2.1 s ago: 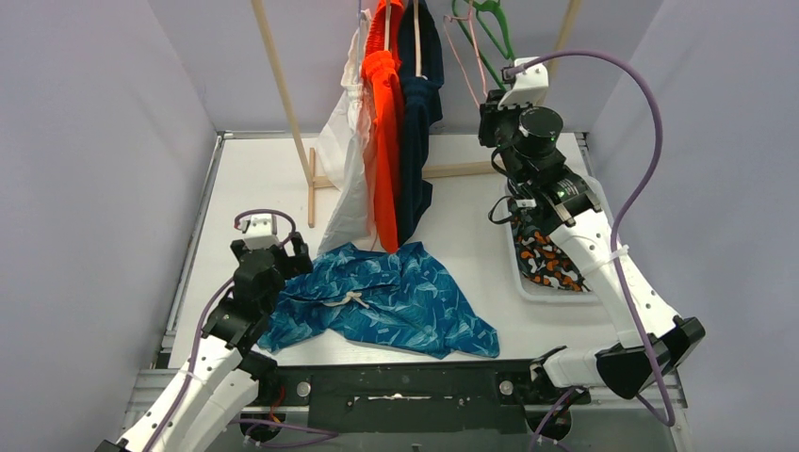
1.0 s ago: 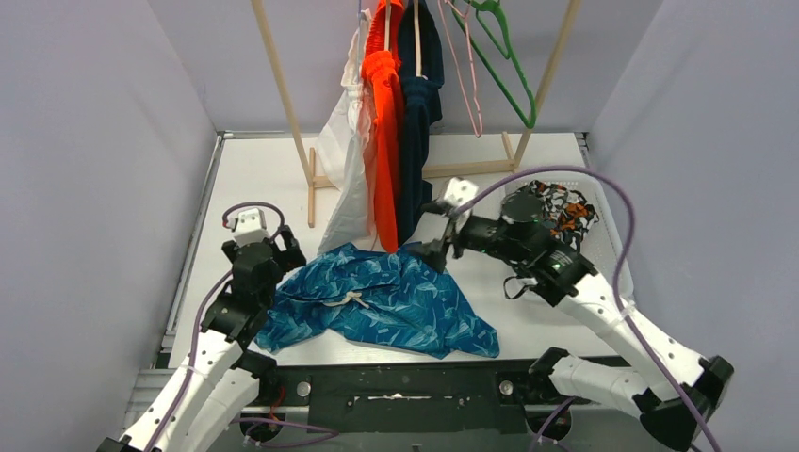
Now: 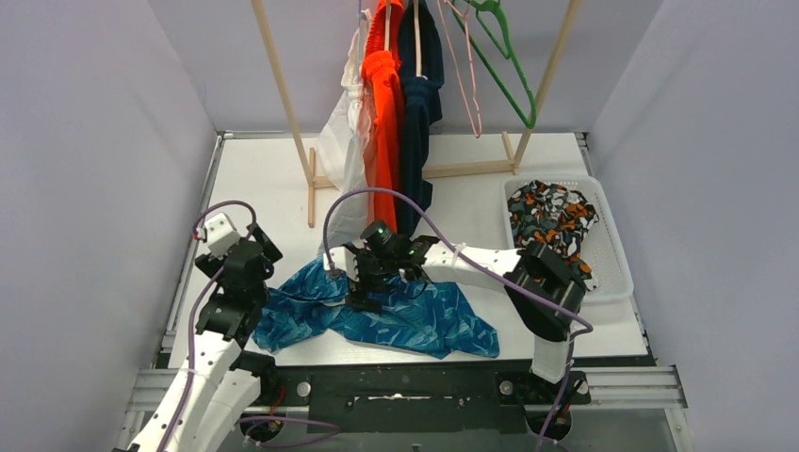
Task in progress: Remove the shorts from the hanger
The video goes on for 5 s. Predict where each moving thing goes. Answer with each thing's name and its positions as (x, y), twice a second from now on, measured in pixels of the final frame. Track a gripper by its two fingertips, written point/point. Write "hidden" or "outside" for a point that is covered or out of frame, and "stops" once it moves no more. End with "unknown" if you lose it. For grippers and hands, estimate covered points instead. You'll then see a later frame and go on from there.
blue patterned shorts: (377, 305) (378, 306) (387, 302) (405, 299) (412, 305) (419, 312) (421, 313) (422, 315) (431, 306) (448, 298) (441, 292)
robot's right gripper: (355, 308)/(352, 277) (351, 312)/(349, 288) (356, 282)/(356, 280) (377, 243)/(379, 240) (427, 287)/(431, 283) (418, 289)/(450, 284) (403, 293)/(440, 294) (421, 301)/(431, 300) (436, 288)/(440, 288) (447, 291)/(482, 298) (444, 290)/(455, 291)

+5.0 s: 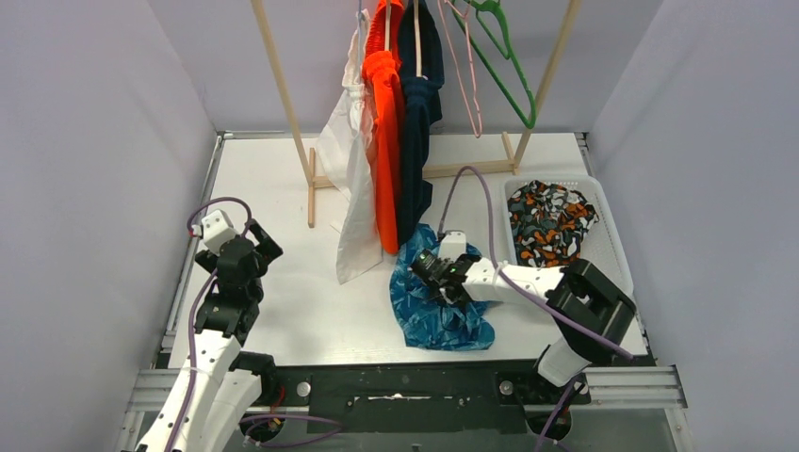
blue patterned shorts: (441, 292) (443, 282) (472, 250) (522, 227) (572, 224) (563, 244) (557, 254) (557, 254) (558, 255) (557, 259) (557, 261)
robot's right gripper: (445, 290)/(453, 291) (451, 275)/(455, 276) (480, 250)/(484, 251) (526, 226)/(532, 228) (601, 209)/(606, 212) (576, 253)/(580, 256) (574, 272)/(577, 275) (570, 261)/(587, 276) (578, 219)/(597, 236) (552, 221)/(561, 229) (552, 222)/(570, 236)

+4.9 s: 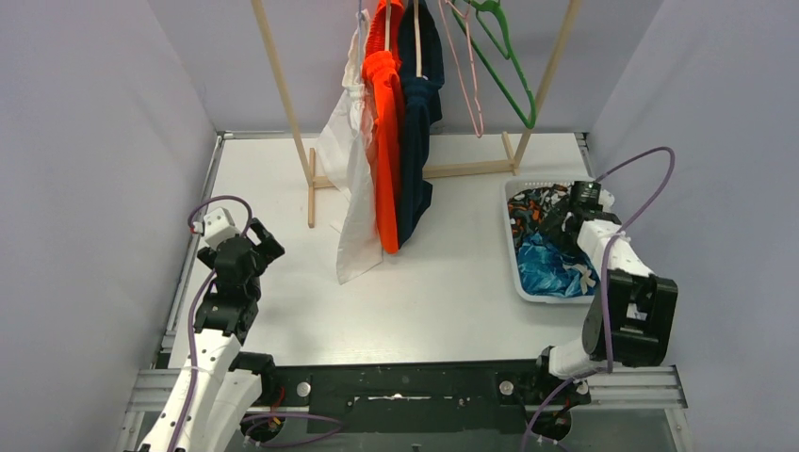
robot's left gripper: (238, 251)/(268, 234) (239, 251)/(268, 235) (239, 251)/(268, 235) (240, 251)/(272, 234) (250, 250)/(283, 236) stops
robot's right gripper: (548, 233)/(564, 245) (541, 244)/(555, 256) (542, 238)/(563, 253) (510, 230)/(535, 242) (437, 252)/(465, 247) (408, 235)/(440, 230) (406, 179)/(443, 181) (423, 161)/(458, 159) (398, 149)/(434, 142) (408, 105)/(439, 104) (411, 104)/(425, 103)

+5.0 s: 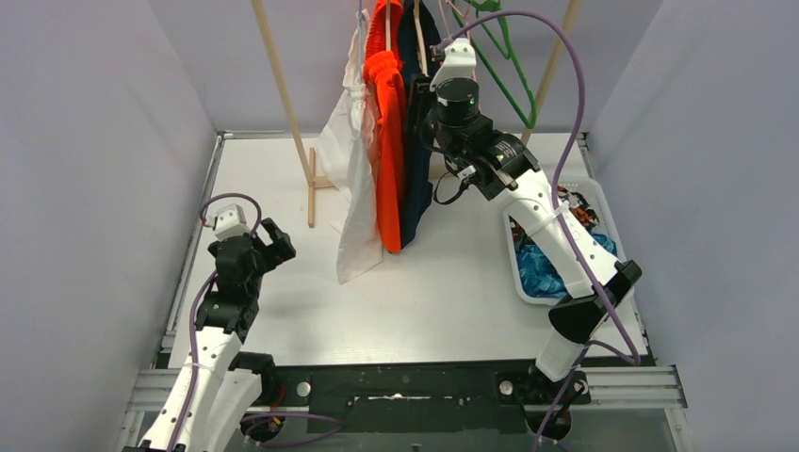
navy shorts: (418, 122) (419, 122) (421, 122) (427, 121) (434, 120) stops
wooden hanger: (419, 35) (420, 33) (421, 31) (431, 30) (443, 29) stops
robot's right gripper: (412, 102)/(430, 102) (419, 87)/(441, 86) (419, 99)/(435, 98) (417, 94)/(433, 92) (435, 85)/(450, 84) (431, 86)/(445, 83) (428, 81)/(442, 78) (433, 83)/(447, 81) (434, 90)/(459, 87) (437, 94)/(452, 93) (448, 95)/(454, 94)

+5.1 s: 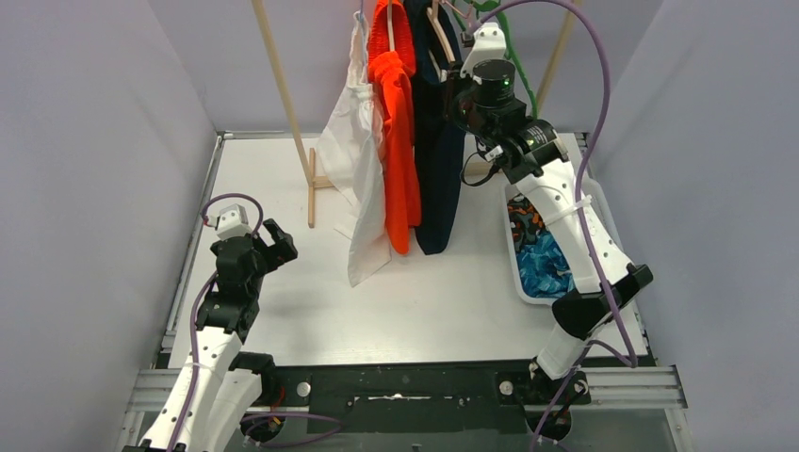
navy shorts: (437, 125) (439, 129) (442, 129) (447, 131) (459, 179) (469, 218) (452, 260) (424, 268) (407, 278) (393, 286) (384, 289)
wooden hanger: (438, 29) (437, 26) (443, 26) (452, 30) (453, 93) (460, 148) (438, 219) (397, 242) (365, 246) (339, 256) (327, 260)
orange shorts: (395, 122) (395, 122) (396, 122) (396, 122) (397, 122) (395, 123) (386, 124) (370, 121) (375, 115) stops
white shorts: (357, 157) (357, 157) (357, 157) (357, 157) (357, 157) (357, 158) (353, 159) (338, 161) (331, 150) stops
robot's left gripper: (256, 248)/(288, 236) (256, 248)/(288, 236) (256, 248)/(288, 236) (256, 249)/(288, 236) (256, 249)/(289, 237) (256, 251)/(289, 238) (257, 247)/(290, 235) (257, 243)/(290, 233) (284, 231)/(312, 235) (323, 243)/(334, 248) (325, 247)/(334, 250)
robot's right gripper: (448, 92)/(454, 92) (449, 80)/(455, 80) (456, 80)/(462, 79) (464, 85)/(470, 84) (473, 153)/(479, 152) (493, 210)/(498, 208) (479, 272)/(483, 270) (446, 290)/(449, 288) (415, 284)/(417, 282) (391, 291)/(393, 289) (384, 292)/(386, 290)

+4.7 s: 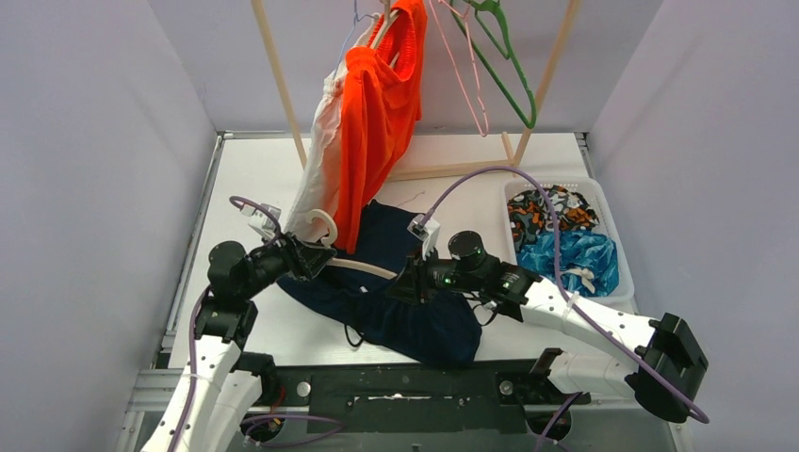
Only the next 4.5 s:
navy shorts: (387, 288) (382, 289) (379, 290) (375, 292) (371, 293) (369, 294) (367, 296) (365, 297) (357, 300) (357, 300)
wooden hanger: (330, 258) (324, 261) (318, 262) (312, 260) (311, 260) (311, 259) (311, 256) (311, 255) (306, 257) (304, 256)
robot's left gripper: (325, 245)/(334, 248) (320, 249)/(330, 251) (323, 251)/(325, 251) (314, 249)/(317, 249) (312, 250)/(315, 250) (312, 250)/(315, 250) (306, 247)/(309, 247) (302, 245)/(305, 245) (294, 249)/(297, 249) (292, 248)/(295, 247)
robot's right gripper: (388, 291)/(390, 289) (380, 297)/(382, 294) (378, 294)/(383, 289) (389, 275)/(398, 268) (389, 277)/(394, 273) (385, 269)/(388, 267) (404, 264)/(405, 263) (419, 262)/(420, 261) (410, 266)/(411, 265) (419, 260)/(420, 260)

